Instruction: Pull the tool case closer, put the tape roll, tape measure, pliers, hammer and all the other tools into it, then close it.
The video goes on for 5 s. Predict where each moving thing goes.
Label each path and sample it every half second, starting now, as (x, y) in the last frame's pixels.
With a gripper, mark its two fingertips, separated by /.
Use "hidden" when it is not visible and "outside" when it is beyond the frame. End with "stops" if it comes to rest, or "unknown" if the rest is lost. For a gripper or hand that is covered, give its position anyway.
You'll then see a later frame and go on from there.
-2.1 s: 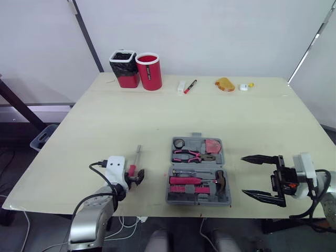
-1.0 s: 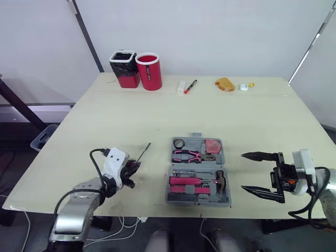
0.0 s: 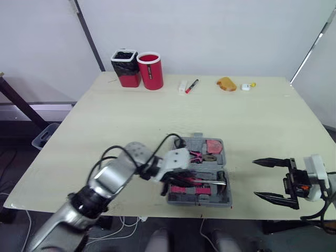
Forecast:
pink-handled screwdriver: (193, 181) (191, 188) (193, 194) (196, 197) stops
left gripper: (200, 179)/(200, 184) (197, 187)/(197, 192) (198, 192)/(198, 197) (201, 195)/(201, 202) (204, 189)/(205, 201) (205, 189)/(206, 193) (190, 183)/(191, 187) (164, 148)/(167, 155) (110, 165)/(124, 177) (129, 156)/(140, 171) (154, 164)/(156, 168)
right gripper: (252, 162)/(254, 193) (255, 166)/(256, 197) (256, 168)/(257, 198) (256, 167)/(257, 197) (256, 167)/(256, 197) (255, 165)/(255, 195) (261, 166)/(258, 193) (276, 169)/(266, 189) (308, 181)/(291, 195) (287, 167)/(272, 183) (246, 167)/(244, 172)

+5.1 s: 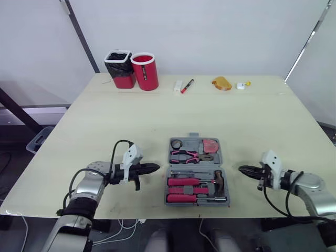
pink-handled screwdriver: (195, 198) (195, 198) (195, 198) (194, 201) (194, 207) (193, 209) stops
grey tool case: (198, 171) (197, 172) (197, 172) (196, 174) (196, 178) (195, 180) stops
left gripper: (160, 166)/(160, 167) (164, 166)/(164, 167) (169, 165)/(169, 167) (171, 168)/(171, 169) (171, 171)/(171, 173) (171, 172)/(171, 174) (170, 173)/(170, 175) (163, 176)/(163, 178) (181, 195)/(181, 197) stops
right gripper: (238, 167)/(238, 170) (230, 167)/(230, 169) (222, 166)/(223, 168) (219, 168)/(219, 169) (219, 171)/(219, 173) (219, 174)/(219, 175) (219, 173)/(219, 175) (234, 164)/(230, 170) (224, 151)/(219, 156) (207, 153)/(210, 156) (204, 151)/(206, 155)

